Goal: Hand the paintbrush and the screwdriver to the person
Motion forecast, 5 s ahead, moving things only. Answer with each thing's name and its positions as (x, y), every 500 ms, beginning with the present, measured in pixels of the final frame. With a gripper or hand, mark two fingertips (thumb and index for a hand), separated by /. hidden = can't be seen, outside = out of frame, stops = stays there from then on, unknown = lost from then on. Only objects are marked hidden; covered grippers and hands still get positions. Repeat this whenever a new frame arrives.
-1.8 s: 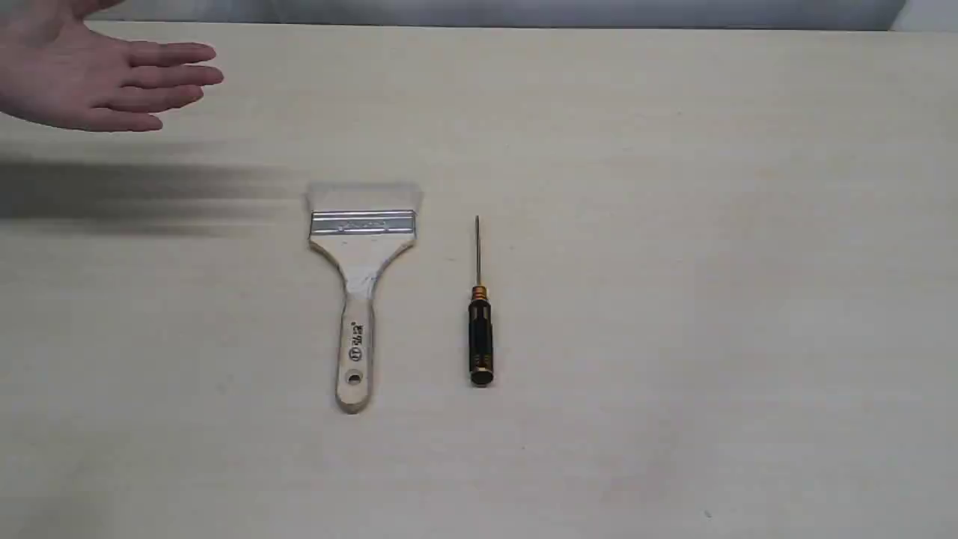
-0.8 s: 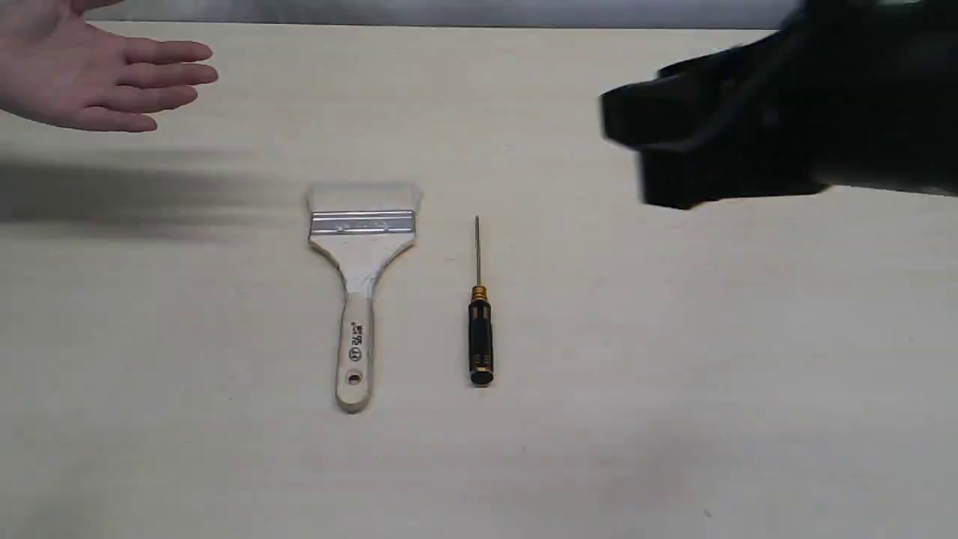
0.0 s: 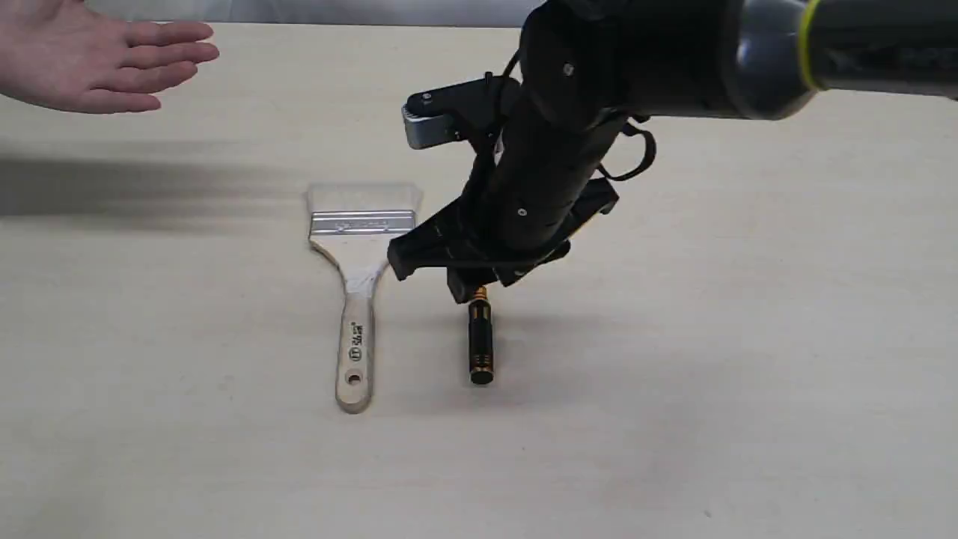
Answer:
black and gold screwdriver: (481, 305) (481, 305) (475, 302) (441, 246) (311, 109) (160, 75) (110, 174) (58, 192) hidden hidden hidden
black robot gripper: (460, 301)/(507, 284) (460, 338)/(505, 322) (461, 343)/(497, 329) (439, 288)/(469, 276) (305, 151)/(340, 140) (159, 119)/(198, 109) (203, 199)/(248, 178) (298, 187)/(350, 158) (345, 260)/(395, 238) (327, 308)/(382, 287) (331, 307)/(388, 290)
human hand: (112, 0)/(211, 30) (120, 0)/(211, 35) (128, 0)/(215, 40) (147, 20)/(221, 76) (173, 68)/(244, 137) (195, 103)/(278, 177) (170, 126)/(237, 211) (133, 139)/(168, 238) outside (142, 0)/(229, 22) (138, 0)/(224, 18)

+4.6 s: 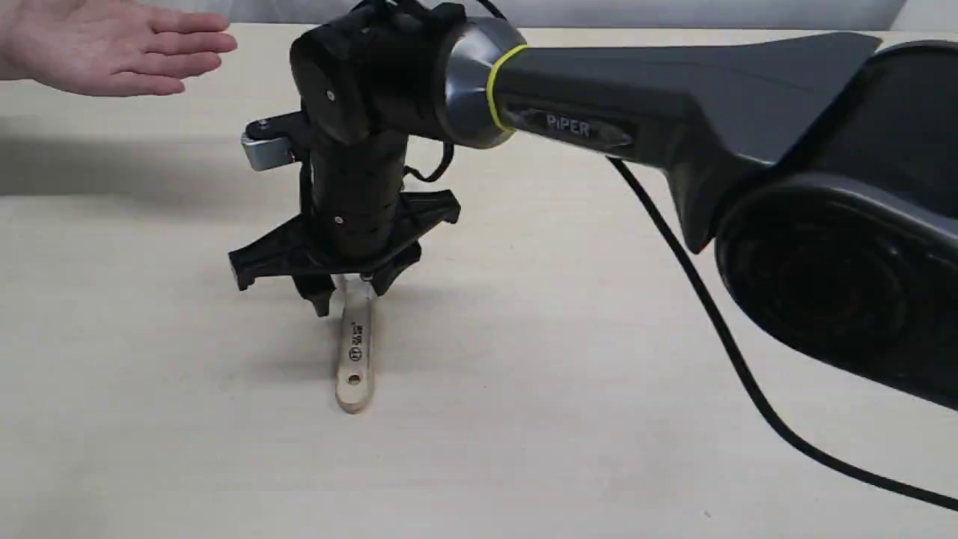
wide wooden paintbrush: (361, 284) (361, 283) (362, 279) (341, 245) (268, 86) (174, 88) (76, 138) (18, 168) hidden hidden hidden
black robot gripper: (322, 316)/(379, 295) (333, 305)/(390, 288) (347, 294)/(397, 282) (327, 267)/(373, 255) (263, 117)/(317, 105) (232, 70)/(282, 59) (211, 57)/(256, 48) (199, 49)/(239, 40) outside outside outside
human hand: (142, 0)/(229, 22) (136, 0)/(223, 17) (135, 0)/(222, 9) (162, 0)/(249, 14) (187, 0)/(272, 45) (156, 51)/(201, 105) (111, 116)/(106, 170) (84, 154)/(49, 210) outside outside outside

